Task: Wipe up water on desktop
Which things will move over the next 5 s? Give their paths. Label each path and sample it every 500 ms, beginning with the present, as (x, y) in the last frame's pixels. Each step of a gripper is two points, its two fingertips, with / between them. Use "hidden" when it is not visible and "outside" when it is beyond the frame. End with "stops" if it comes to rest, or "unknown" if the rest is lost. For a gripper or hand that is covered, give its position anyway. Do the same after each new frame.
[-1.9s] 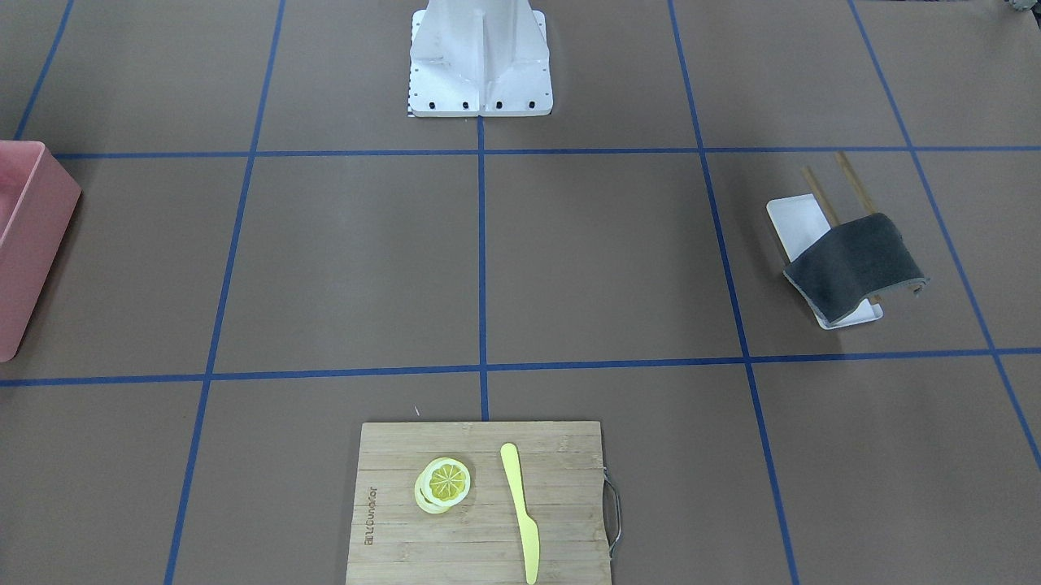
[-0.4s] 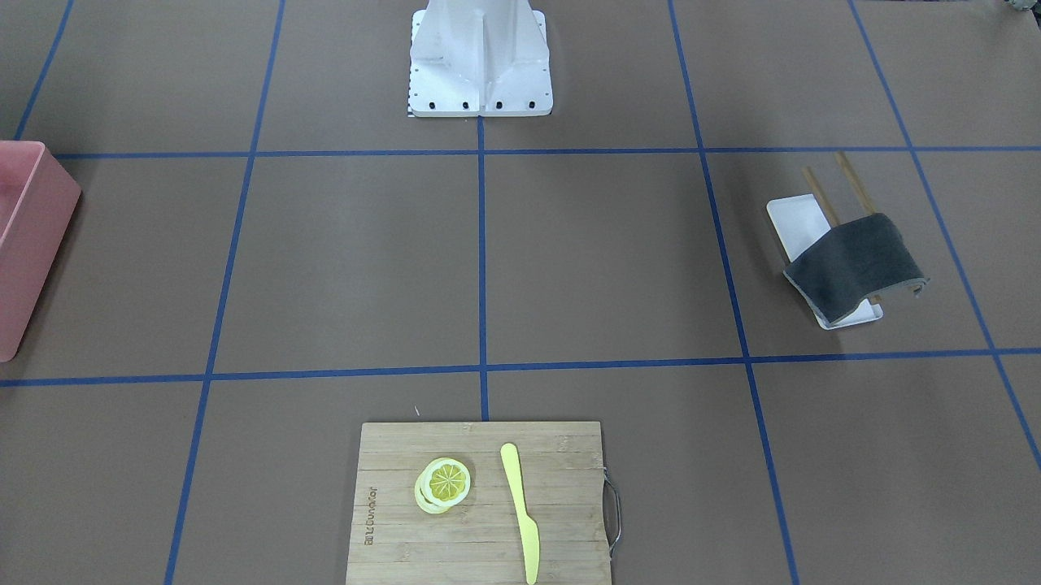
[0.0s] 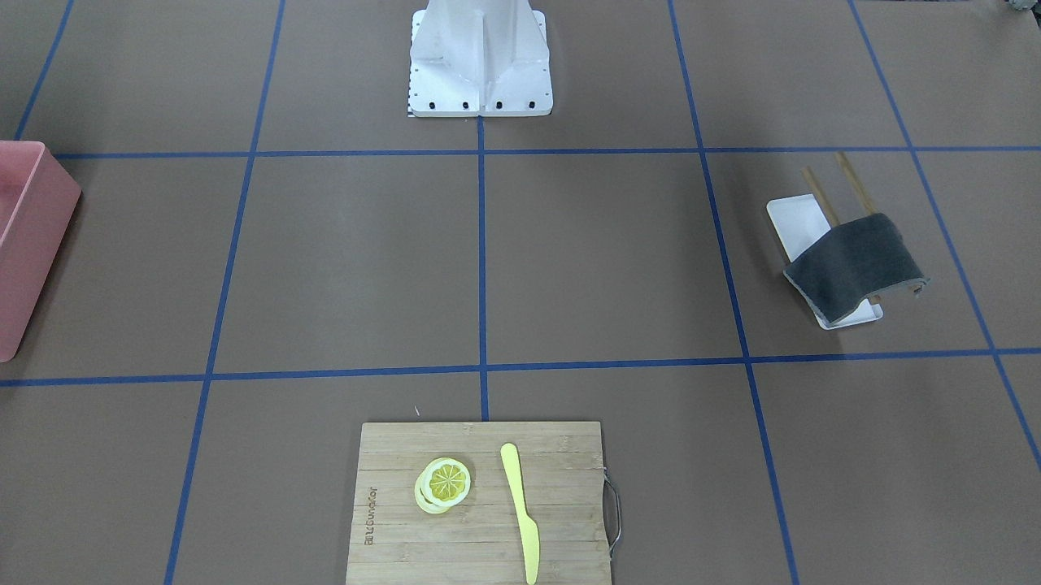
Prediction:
dark grey cloth: (854, 267) (854, 267) (854, 267) (854, 267) (854, 267) (854, 267) (854, 267) (855, 266) (867, 260) (880, 253) (837, 256)
robot's left gripper: outside outside outside outside (1018, 223)/(972, 231) (946, 232)/(900, 241) (927, 239)/(883, 247) (901, 246)/(896, 247) (898, 238)/(897, 238) (929, 227)/(928, 227) (913, 241)/(911, 242)

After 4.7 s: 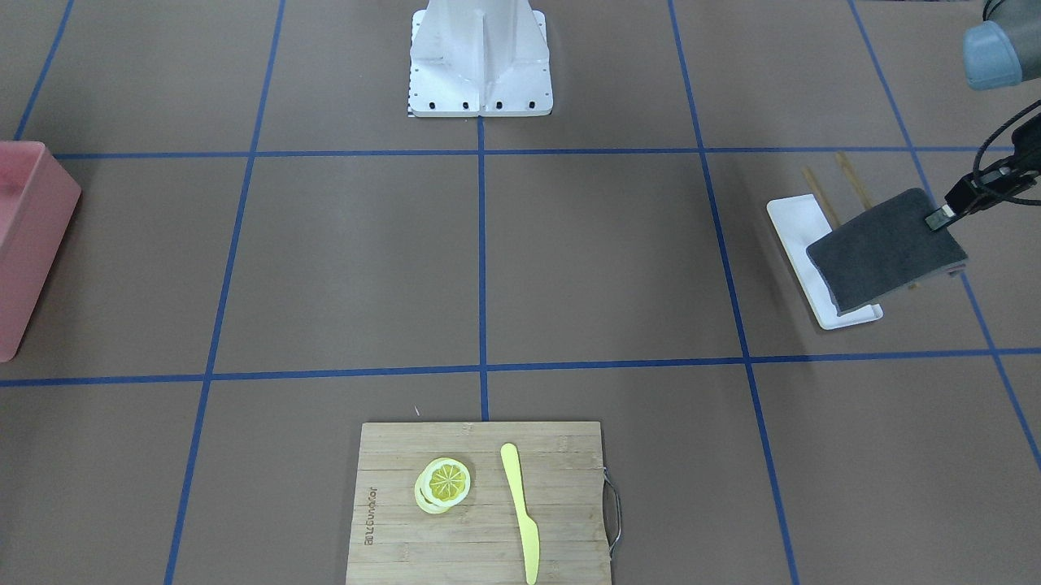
dark grey cloth: (885, 250) (801, 260) (718, 269) (632, 272) (536, 255) (441, 237) (443, 230) (414, 242) (365, 266) (316, 289) (150, 302)
robot's left gripper: (929, 229)/(927, 230) (880, 248)/(879, 249) (760, 256)/(759, 257) (635, 254)/(634, 255) (539, 239)/(538, 241) (453, 214)/(452, 215) (442, 208)/(440, 209) (443, 209)/(441, 211) (455, 211)/(442, 223) (534, 198)/(491, 236) (618, 208)/(573, 241)
robot's right gripper: outside (8, 237)/outside (160, 237)/(94, 285) (320, 220)/(264, 272) (414, 188)/(368, 238) (433, 180)/(388, 227) (436, 187)/(403, 220) (423, 205)/(422, 206) (413, 211)/(412, 212) (319, 249)/(317, 250) (100, 285)/(99, 285)

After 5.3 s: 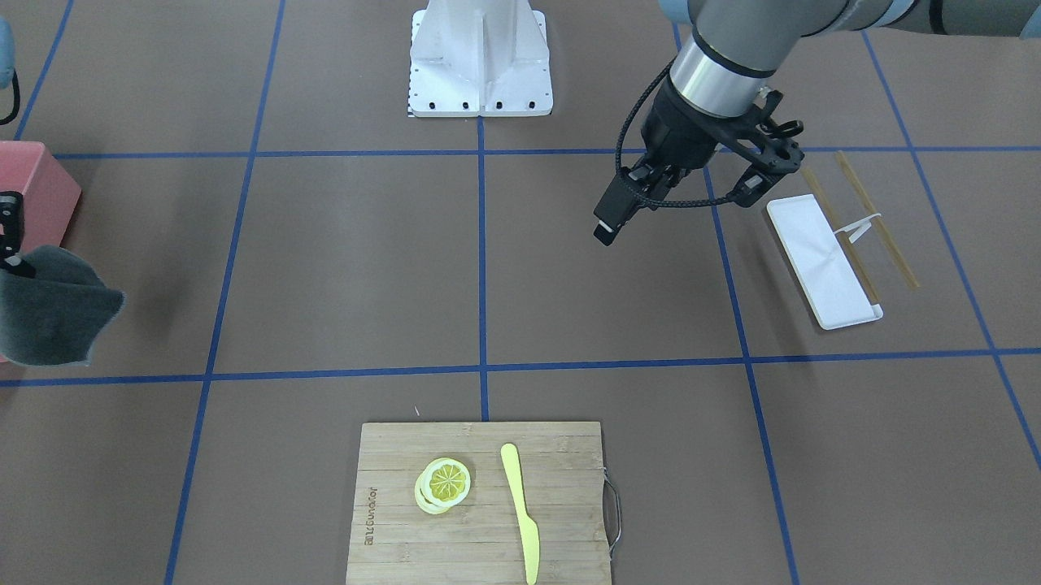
dark grey cloth: (52, 307) (122, 303) (193, 298) (284, 279) (300, 277) (313, 275) (284, 299) (227, 332) (222, 326) (255, 309) (286, 274)
robot's left gripper: (653, 207)/(608, 236) (707, 209)/(661, 236) (760, 218)/(714, 244) (851, 228)/(803, 254) (960, 230)/(909, 256) (989, 229)/(935, 254) (989, 229)/(935, 254) (988, 227)/(935, 252) (990, 228)/(937, 254) (993, 233)/(941, 260) (999, 237)/(946, 263)
robot's right gripper: (26, 275)/(25, 276) (119, 268)/(118, 269) (211, 257)/(209, 257) (310, 238)/(309, 239) (379, 217)/(378, 218) (377, 250)/(376, 251) (299, 315)/(298, 315) (191, 365)/(190, 366) (216, 343)/(214, 344) (296, 263)/(295, 263) (363, 184)/(362, 184)

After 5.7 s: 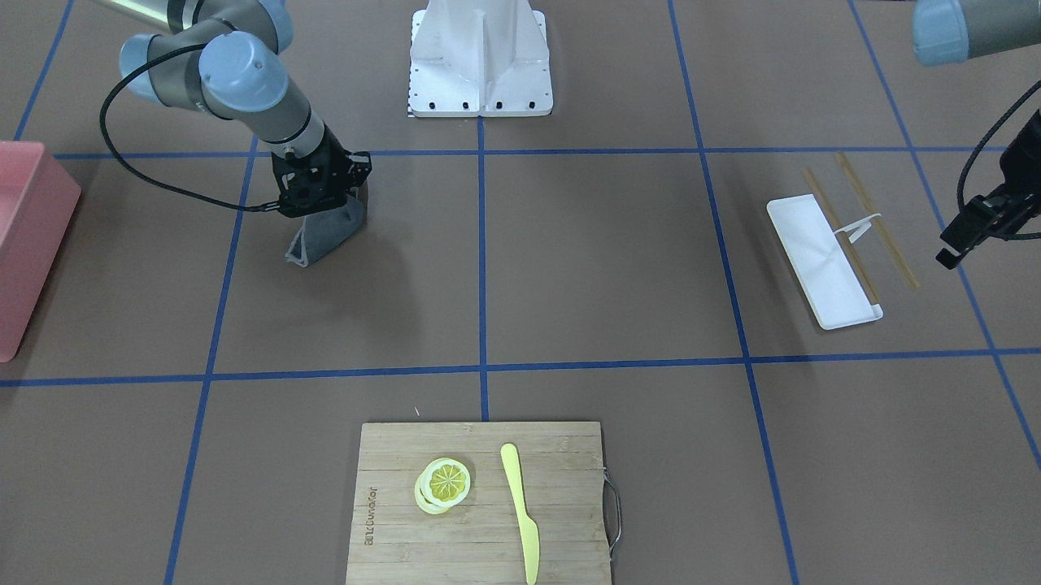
dark grey cloth: (329, 226) (237, 252) (146, 277) (75, 297) hidden hidden (3, 219) stops
robot's left gripper: (997, 240)/(943, 265) (996, 240)/(941, 265) (996, 240)/(941, 265) (995, 238)/(940, 263) (994, 236)/(939, 260) (994, 235)/(938, 258) (993, 234)/(937, 257) outside/(1007, 244) outside outside outside
robot's right gripper: (339, 220)/(338, 221) (268, 282)/(266, 282) (194, 295)/(192, 295) (7, 260)/(5, 260) outside outside outside outside outside outside outside

